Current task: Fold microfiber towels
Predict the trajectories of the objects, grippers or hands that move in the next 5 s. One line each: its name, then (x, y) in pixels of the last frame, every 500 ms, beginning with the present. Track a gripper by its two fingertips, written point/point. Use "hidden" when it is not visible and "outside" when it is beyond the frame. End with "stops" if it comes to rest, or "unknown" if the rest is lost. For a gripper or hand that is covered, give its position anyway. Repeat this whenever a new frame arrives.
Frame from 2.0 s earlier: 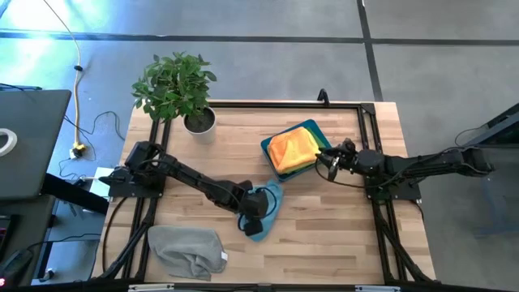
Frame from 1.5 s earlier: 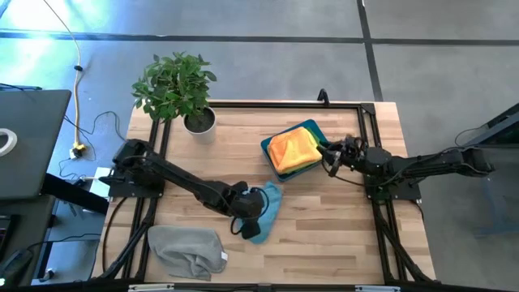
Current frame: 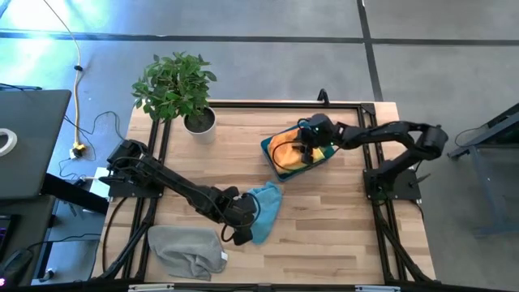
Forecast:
blue microfiber towel: (261, 210) (261, 210) (261, 210) (261, 210) (261, 210) (261, 210) (261, 210) (261, 210) (263, 210) (266, 211) (267, 219)
teal plastic basket: (298, 149) (304, 142) (309, 136) (312, 131) stops
orange folded towel: (292, 149) (298, 140) (305, 131) (309, 125) stops
yellow folded towel: (297, 150) (302, 142) (307, 134) (311, 130) stops
robot's left gripper: (246, 214)/(249, 222) (247, 214)/(249, 221) (247, 211)/(249, 219) (247, 212)/(250, 220) (249, 229)/(249, 238) (260, 240)/(259, 248) (260, 240)/(259, 248) (259, 240)/(259, 241) (267, 234)/(267, 234) (271, 222)/(271, 222) (271, 228)/(271, 228)
robot's right gripper: (292, 147)/(293, 142) (307, 134)/(311, 130) (315, 125)/(319, 121) (300, 146)/(302, 141) (297, 194)/(295, 187) (298, 200)/(297, 193) (298, 200)/(297, 192) (298, 199)/(297, 192) (291, 209)/(289, 201) (275, 218)/(274, 210) (272, 206)/(271, 198)

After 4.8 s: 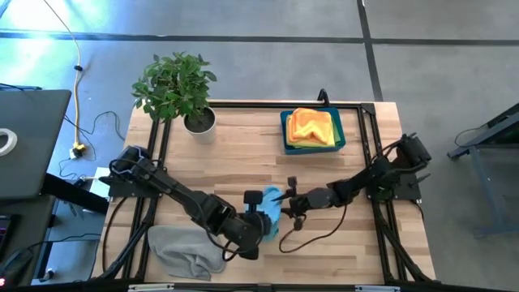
blue microfiber towel: (267, 213) (268, 230) (265, 230) (265, 230) (269, 224) (281, 199) (291, 172) (293, 161) (291, 154) (287, 146) (282, 152)
robot's left gripper: (270, 224)/(270, 225) (266, 226)/(265, 226) (253, 220)/(253, 220) (249, 214)/(249, 214) (251, 206)/(251, 206) (258, 178)/(258, 178) (264, 158)/(264, 158) (259, 127)/(259, 127) (256, 137)/(256, 137) (253, 129)/(253, 129) (247, 131)/(247, 131)
robot's right gripper: (272, 209)/(271, 201) (273, 206)/(272, 198) (274, 206)/(273, 199) (274, 203)/(274, 203) (283, 191)/(283, 191) (301, 168)/(301, 168) (320, 144)/(320, 144) (324, 125)/(324, 125) (319, 137)/(319, 137) (320, 130)/(320, 130) (319, 127)/(319, 127)

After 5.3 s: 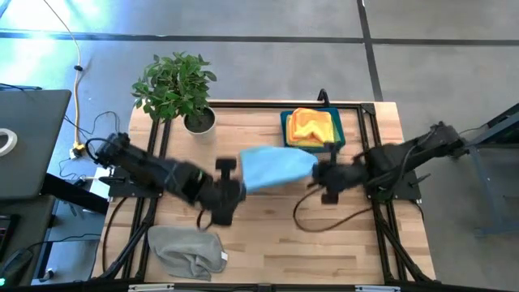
blue microfiber towel: (276, 168) (268, 197) (274, 165) (283, 155) (286, 170) (287, 188) (287, 192) (286, 192) (286, 192) (283, 195) (280, 187)
robot's left gripper: (242, 189)/(242, 189) (240, 209)/(240, 209) (244, 148)/(244, 148) (246, 151)/(246, 151) (258, 197)/(258, 199) (276, 183)/(277, 193) (277, 181)/(277, 189) (273, 175)/(273, 182) (271, 176)/(272, 183) (266, 196)/(266, 196) (254, 179)/(254, 180)
robot's right gripper: (310, 171)/(310, 171) (305, 192)/(305, 192) (308, 137)/(308, 137) (306, 140)/(306, 140) (300, 177)/(300, 177) (293, 180)/(293, 180) (291, 176)/(291, 176) (292, 182)/(292, 182) (292, 182)/(292, 182) (294, 191)/(294, 191) (298, 181)/(298, 181)

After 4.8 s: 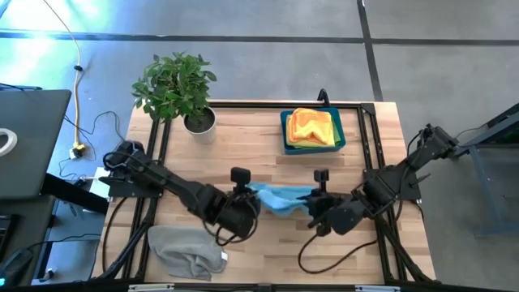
blue microfiber towel: (281, 199) (279, 170) (276, 145) (271, 167) (270, 186) (268, 200) (270, 195) stops
robot's left gripper: (257, 191)/(257, 191) (249, 152)/(249, 152) (248, 130)/(248, 130) (247, 213)/(247, 213) (248, 255)/(248, 255) (244, 211)/(244, 211) (240, 182)/(240, 182) (237, 175)/(237, 176) (238, 168)/(238, 172) (240, 190)/(240, 194) (236, 200)/(236, 202)
robot's right gripper: (296, 198)/(296, 198) (301, 152)/(301, 152) (304, 124)/(304, 124) (299, 195)/(299, 195) (296, 240)/(296, 240) (293, 214)/(293, 214) (289, 188)/(289, 188) (288, 177)/(288, 176) (295, 177)/(294, 169) (305, 191)/(305, 183) (304, 194)/(306, 188)

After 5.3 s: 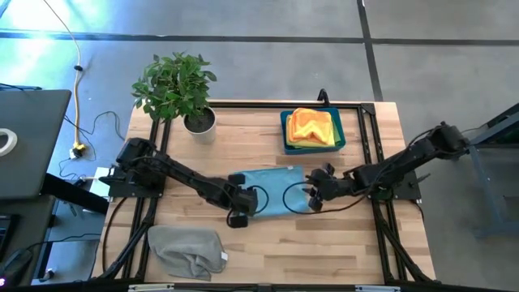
blue microfiber towel: (270, 191) (273, 193) (275, 194) (276, 194) (280, 193) (300, 188) (295, 190) (288, 190) (284, 191) stops
robot's left gripper: (247, 201)/(247, 203) (243, 200)/(243, 202) (251, 205)/(251, 207) (254, 203)/(254, 204) (257, 197)/(258, 199) (258, 182)/(259, 184) (257, 178)/(257, 180) (250, 180)/(250, 183) stops
robot's right gripper: (302, 189)/(305, 183) (301, 183)/(308, 177) (302, 184)/(309, 179) (302, 185)/(306, 182) (308, 182)/(308, 182) (330, 175)/(330, 175) (307, 182)/(307, 182) (282, 188)/(282, 188) (274, 187)/(274, 187) (266, 196)/(269, 190) (287, 217)/(287, 209)

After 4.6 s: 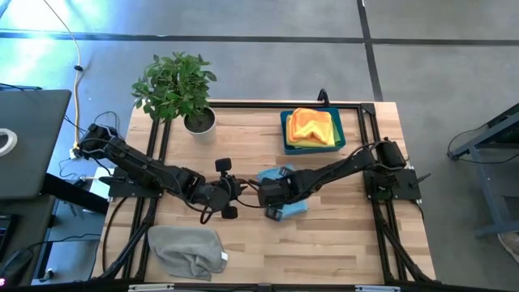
blue microfiber towel: (282, 191) (282, 191) (282, 191) (281, 189) (279, 184) (282, 168) (289, 143) (298, 124) (312, 129) stops
robot's left gripper: (247, 183)/(247, 185) (247, 183)/(247, 185) (247, 180)/(247, 183) (247, 180)/(247, 182) (247, 180)/(247, 182) (247, 180)/(248, 182) (247, 180)/(247, 182) (247, 180)/(247, 182) (247, 180)/(247, 182) (247, 180)/(247, 182) (243, 215)/(243, 217)
robot's right gripper: (270, 199)/(273, 192) (288, 218)/(287, 211) (286, 216)/(286, 209) (283, 207)/(284, 203) (284, 205)/(284, 205) (278, 167)/(278, 167) (289, 124)/(289, 124) (311, 113)/(311, 113) (332, 120)/(332, 120) (326, 116)/(334, 111) (305, 160)/(308, 153)

